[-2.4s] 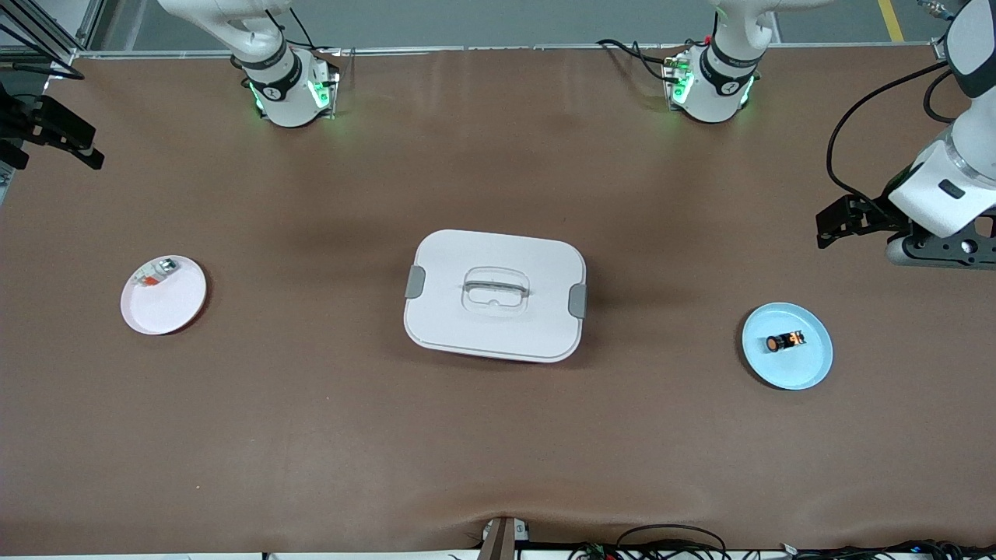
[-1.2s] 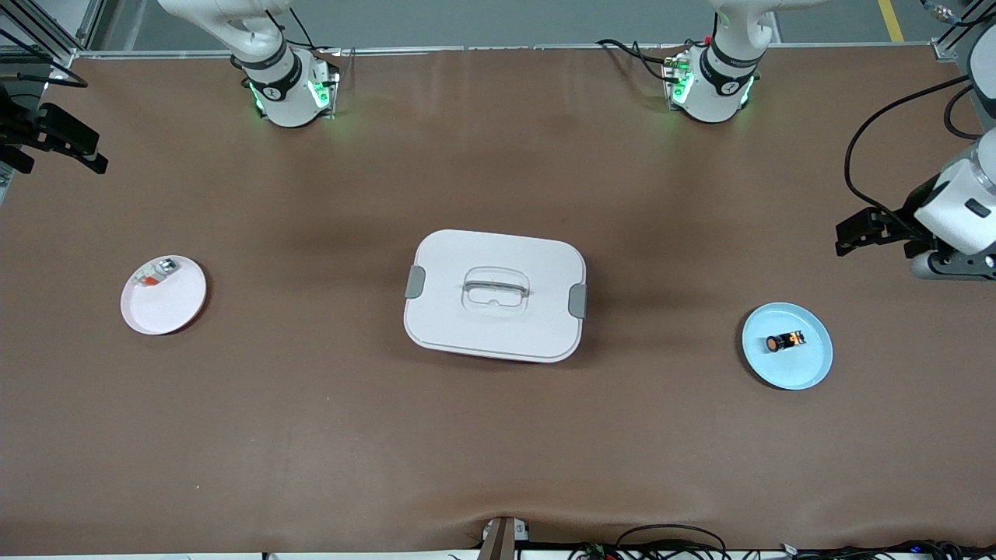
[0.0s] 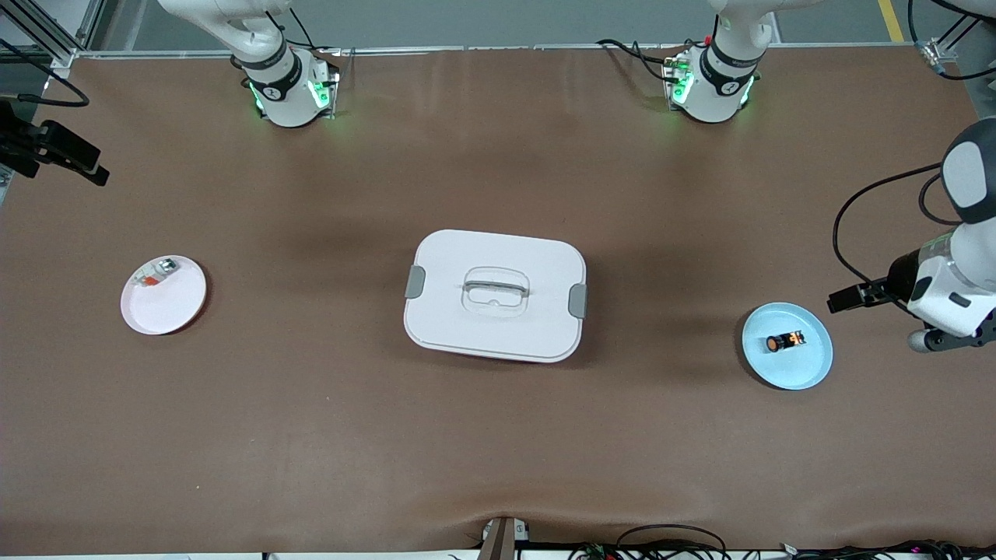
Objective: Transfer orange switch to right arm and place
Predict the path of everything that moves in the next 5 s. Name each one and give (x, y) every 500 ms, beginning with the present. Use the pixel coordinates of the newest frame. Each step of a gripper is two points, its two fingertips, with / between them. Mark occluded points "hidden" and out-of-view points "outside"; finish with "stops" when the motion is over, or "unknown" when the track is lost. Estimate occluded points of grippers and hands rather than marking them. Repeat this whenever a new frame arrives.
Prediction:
robot's left gripper: (833, 308)/(884, 297) (810, 335)/(854, 319) (800, 346)/(841, 330) (793, 354)/(832, 337) (785, 346)/(822, 331) (786, 343)/(823, 328) (778, 346)/(815, 332) (772, 348)/(807, 334) stops

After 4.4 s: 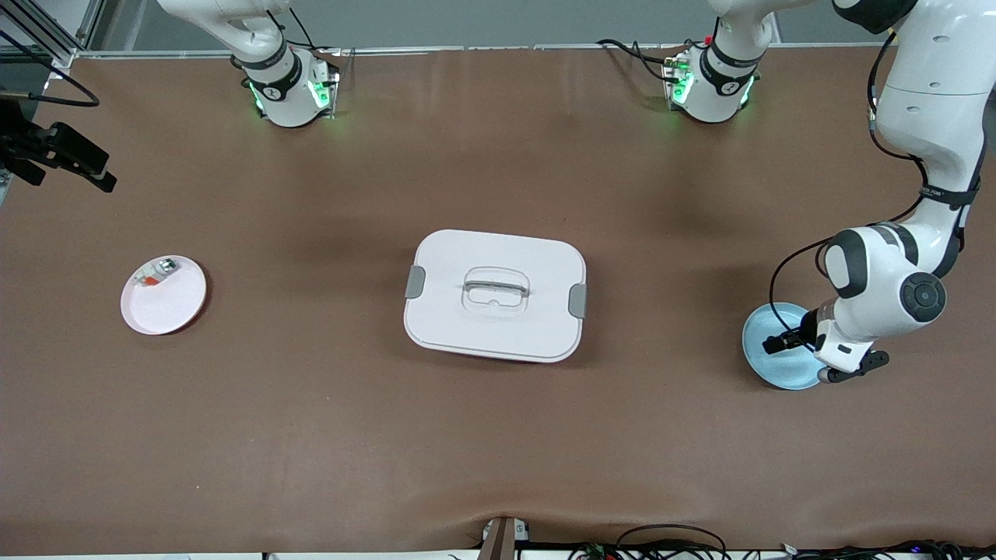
orange and black switch: (786, 341) (786, 341) (787, 344) (804, 341) (756, 320) (706, 298) (656, 276) (610, 265) (560, 254) (484, 222) (442, 205)
robot's left gripper: (767, 348)/(802, 334) (767, 348)/(801, 334) (771, 352)/(798, 342) (792, 347)/(821, 336) (767, 321)/(797, 304) (707, 308)/(734, 286) (642, 284)/(665, 256) (596, 269)/(616, 238) (554, 262)/(570, 228) (471, 245)/(480, 210) (426, 220)/(434, 185)
robot's right gripper: (45, 180)/(111, 186) (48, 180)/(113, 186) (48, 180)/(114, 186) (48, 180)/(114, 186) (47, 181)/(113, 186) (43, 183)/(108, 189) (74, 183)/(130, 184) (133, 180)/(183, 178) (216, 203)/(250, 199) (322, 230)/(349, 227) (359, 230)/(389, 213)

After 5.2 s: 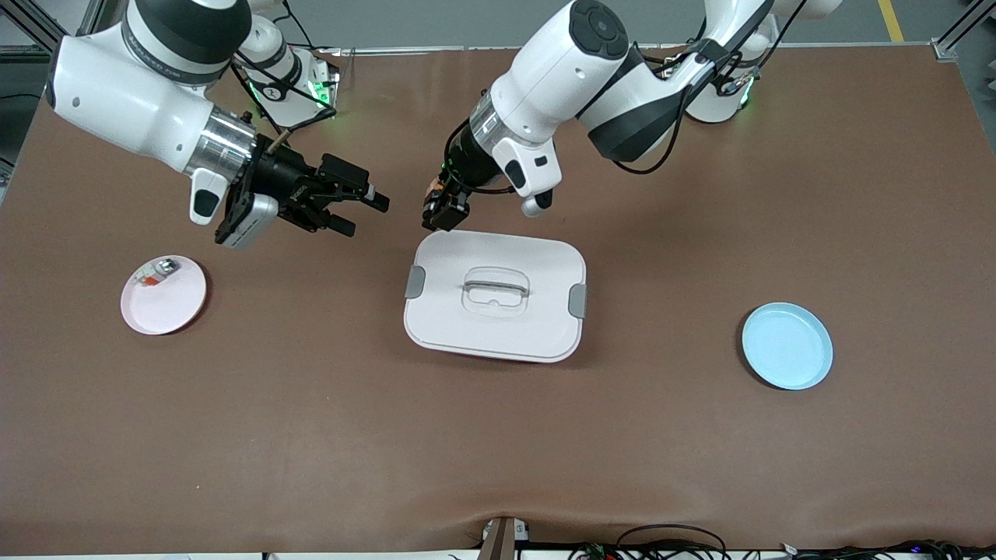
orange and black switch: (436, 204) (426, 207) (422, 204) (420, 202) (419, 201) (414, 199) (414, 199) (408, 204) (394, 216) (361, 230) (301, 238)
robot's left gripper: (426, 225)/(433, 191) (417, 227)/(424, 192) (411, 223)/(419, 188) (409, 221)/(418, 186) (407, 219)/(415, 185) (403, 216)/(412, 181) (403, 216)/(412, 182) (402, 219)/(415, 179) (410, 218)/(425, 175) (467, 225)/(494, 187) (503, 197)/(549, 170)
robot's right gripper: (357, 230)/(389, 207) (377, 220)/(408, 192) (386, 218)/(417, 191) (399, 212)/(430, 186) (406, 210)/(437, 184) (422, 201)/(439, 185) (425, 199)/(438, 186) (422, 202)/(435, 190) (412, 214)/(426, 200) (370, 232)/(387, 218) (294, 245)/(309, 228)

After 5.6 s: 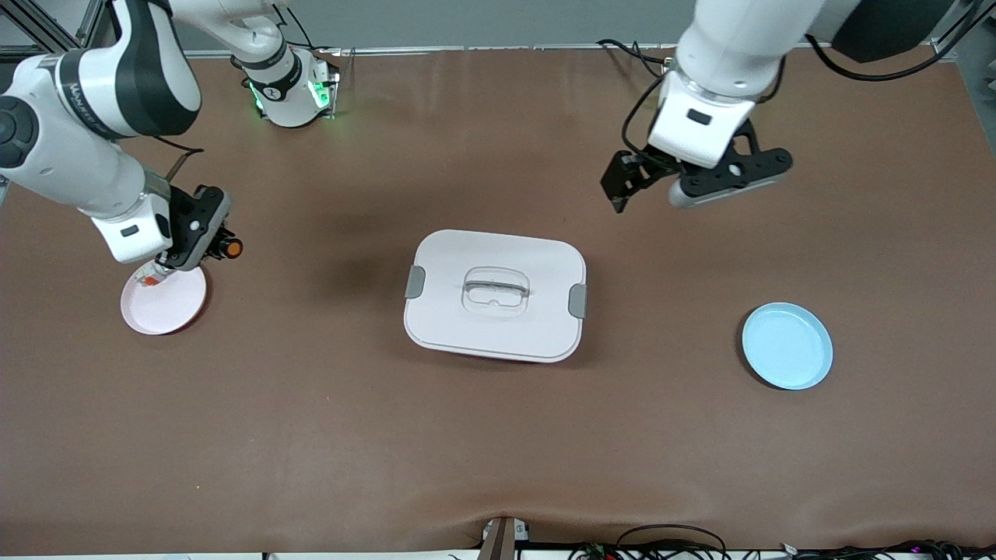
orange and black switch: (227, 247) (187, 261) (167, 272) (156, 286) (165, 295) (165, 301) stops
robot's left gripper: (617, 207)/(675, 191) (690, 216)/(754, 207) (792, 225)/(859, 224) (818, 228)/(886, 230) (829, 230)/(897, 231) (848, 233)/(915, 232) stops
robot's right gripper: (218, 256)/(229, 236) (175, 273)/(184, 254) (156, 283)/(163, 266) (145, 297)/(151, 281) (154, 309)/(159, 293) (155, 313)/(160, 297) (154, 315)/(159, 299) (143, 324)/(156, 287) (127, 316)/(145, 279) (124, 299)/(151, 261) (113, 274)/(153, 240)

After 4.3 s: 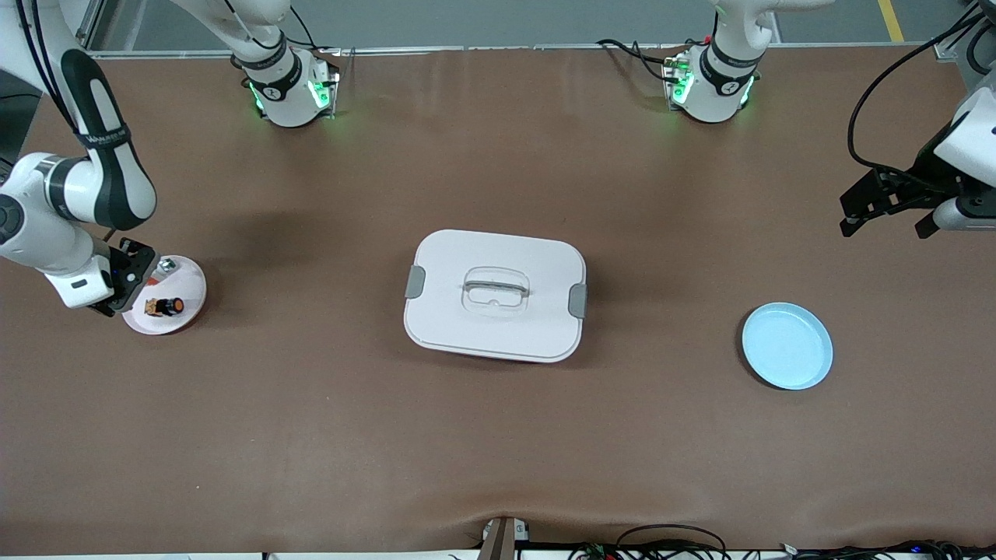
robot's right gripper: (126, 306)/(149, 268) (116, 282)/(151, 246) (107, 265)/(152, 235) (89, 259)/(141, 236) (89, 253)/(146, 240) (56, 240)/(118, 230) (45, 233)/(109, 222) (45, 220)/(109, 209) (39, 209)/(104, 198) (23, 187)/(91, 176) (11, 175)/(81, 170)

